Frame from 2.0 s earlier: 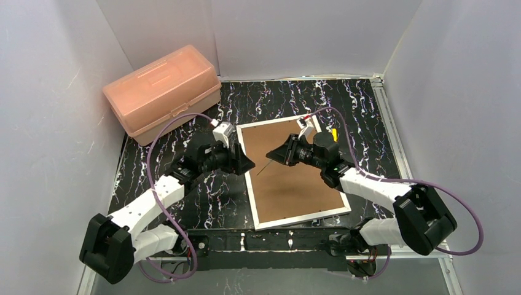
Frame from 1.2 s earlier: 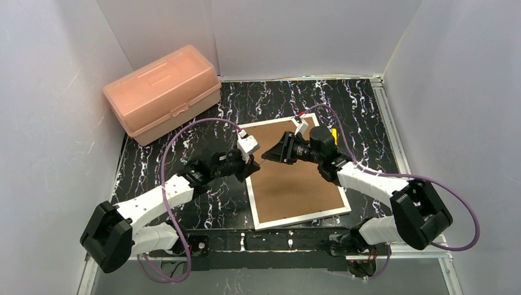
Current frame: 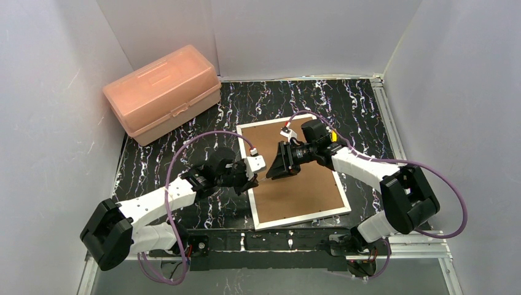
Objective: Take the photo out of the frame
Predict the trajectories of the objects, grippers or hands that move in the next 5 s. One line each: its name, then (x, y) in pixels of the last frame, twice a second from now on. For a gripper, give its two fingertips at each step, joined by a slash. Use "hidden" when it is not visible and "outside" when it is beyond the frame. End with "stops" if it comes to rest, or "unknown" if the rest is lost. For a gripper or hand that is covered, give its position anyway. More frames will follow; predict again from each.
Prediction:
thin metal screwdriver: (272, 174) (272, 174) (274, 175) (275, 170) (277, 152) (278, 135) (271, 132) (264, 129) (262, 128) stops
robot's left gripper: (259, 185)/(259, 185) (260, 185)/(260, 185) (259, 181)/(261, 186) (227, 162)/(249, 167) (223, 160)/(241, 154) (230, 158)/(242, 154) (231, 152)/(240, 148) (232, 142)/(236, 139) (234, 135)/(236, 133) (236, 134)/(238, 133) (237, 133)/(239, 132)
robot's right gripper: (266, 175)/(271, 177) (267, 175)/(271, 177) (270, 176)/(271, 177) (275, 169)/(276, 169) (281, 149)/(283, 149) (280, 134)/(281, 134) (270, 130)/(271, 130) (264, 128)/(265, 128) (262, 127)/(262, 127) stops

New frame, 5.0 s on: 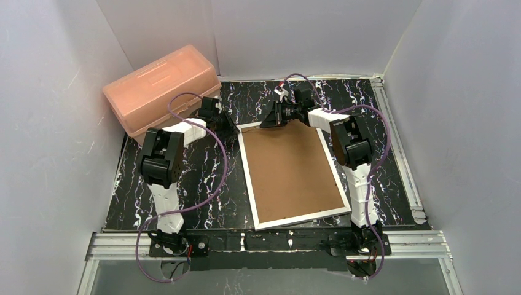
thin metal screwdriver: (260, 127) (260, 127) (260, 127) (260, 127) (260, 127) (259, 126) (257, 124) (253, 121) (250, 119) (247, 118) (244, 119)
robot's right gripper: (261, 126)/(262, 126) (261, 126)/(261, 126) (260, 126)/(261, 126) (260, 125)/(261, 126) (259, 125)/(260, 126) (258, 124)/(259, 124) (256, 123)/(257, 123) (251, 120)/(252, 120) (247, 118)/(249, 118) (244, 119)/(245, 118) (242, 121)/(244, 120)

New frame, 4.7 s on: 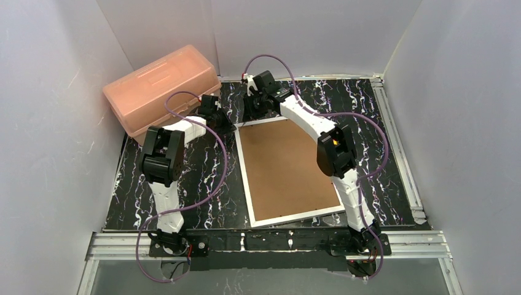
white picture frame with brown backing: (287, 169) (287, 170) (289, 172) (290, 172) (291, 172) (291, 172) (291, 172) (291, 172) (291, 172) (287, 172) (267, 170)
thin metal screwdriver: (245, 118) (243, 120) (243, 121) (266, 121) (291, 128) (314, 140) (334, 152) (335, 152) (335, 153) (334, 155) (329, 163)
robot's left gripper: (237, 129)/(237, 129) (237, 130)/(238, 130) (238, 131)/(239, 131) (237, 138)/(241, 136) (233, 140)/(244, 133) (242, 149)/(259, 146) (237, 169)/(255, 168) (238, 174)/(253, 173) (244, 168)/(250, 166) (244, 165)/(247, 163) (218, 174)/(222, 169)
robot's right gripper: (242, 120)/(244, 119) (241, 122)/(243, 121) (242, 124)/(244, 123) (270, 109)/(272, 108) (287, 127)/(289, 127) (317, 136)/(320, 137) (334, 148)/(336, 148) (334, 150)/(336, 151) (334, 151)/(337, 152) (333, 151)/(336, 152) (328, 154)/(330, 155)

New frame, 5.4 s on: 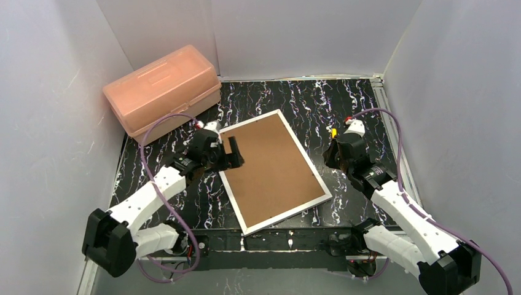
white picture frame with brown backing: (265, 170) (265, 170) (265, 170) (266, 165) (266, 160) (266, 156) (269, 147) (272, 145) stops
thin metal screwdriver: (326, 162) (336, 148) (342, 150) hidden hidden hidden hidden hidden (344, 156) (337, 155) (335, 155)
yellow-handled screwdriver: (335, 140) (335, 140) (335, 140) (335, 140) (335, 140) (335, 140) (338, 138) (346, 135) (348, 134) (344, 136) (343, 136)
robot's left gripper: (222, 166)/(242, 160) (266, 187)/(281, 199) (287, 205)/(294, 215) (294, 209)/(297, 213) (303, 203)/(307, 207) (308, 186)/(310, 188) (319, 159)/(320, 159) (315, 156)/(325, 156) (243, 125)/(265, 127) (222, 126)/(242, 126) (221, 124)/(235, 123)
robot's right gripper: (325, 153)/(328, 154) (337, 144)/(340, 144) (341, 143)/(344, 144) (348, 142)/(351, 143) (354, 141)/(357, 142) (370, 142)/(372, 143) (372, 143)/(375, 144) (369, 144)/(372, 146) (345, 151)/(348, 152) (336, 153)/(338, 154) (333, 152)/(336, 153)

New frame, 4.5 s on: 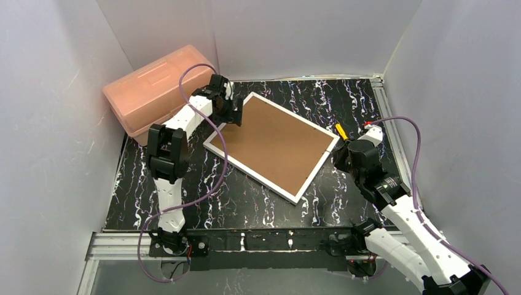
white picture frame with brown backing: (273, 145) (273, 145) (273, 145) (269, 148) (265, 151) (265, 156) (270, 158) stops
thin metal screwdriver: (336, 155) (335, 155) (335, 155) (331, 156) (327, 157) (305, 165) (269, 175) (251, 176) (246, 175) (243, 175) (241, 175)
robot's left gripper: (221, 125)/(241, 125) (222, 125)/(235, 123) (219, 127)/(230, 125) (220, 126)/(225, 125) (209, 146)/(213, 144) (207, 170)/(209, 167) (211, 178)/(213, 175) (215, 186)/(218, 182) (217, 181)/(222, 176) stops
robot's right gripper: (335, 152)/(338, 153) (333, 152)/(336, 153) (333, 152)/(335, 153) (332, 152)/(335, 153) (326, 155)/(329, 156) (305, 164)/(308, 164) (270, 174)/(271, 174) (250, 172)/(252, 172) (247, 174)/(248, 174) (243, 173)/(244, 173) (242, 174)/(243, 174)

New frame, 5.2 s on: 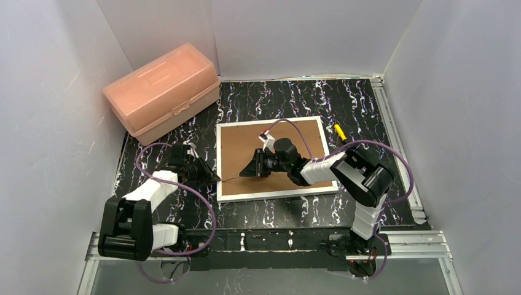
thin metal screwdriver: (240, 175) (240, 175) (240, 175) (240, 175) (240, 175) (241, 173) (239, 171) (231, 164) (223, 162) (234, 162) (260, 157)
robot's right gripper: (241, 174)/(242, 174) (241, 173)/(243, 173) (242, 174)/(243, 174) (241, 174)/(243, 174) (241, 174)/(242, 174) (241, 172)/(243, 172) (240, 170)/(241, 170) (229, 162)/(231, 161) (219, 160)/(221, 159) (225, 162)/(228, 161) (258, 150)/(260, 150)

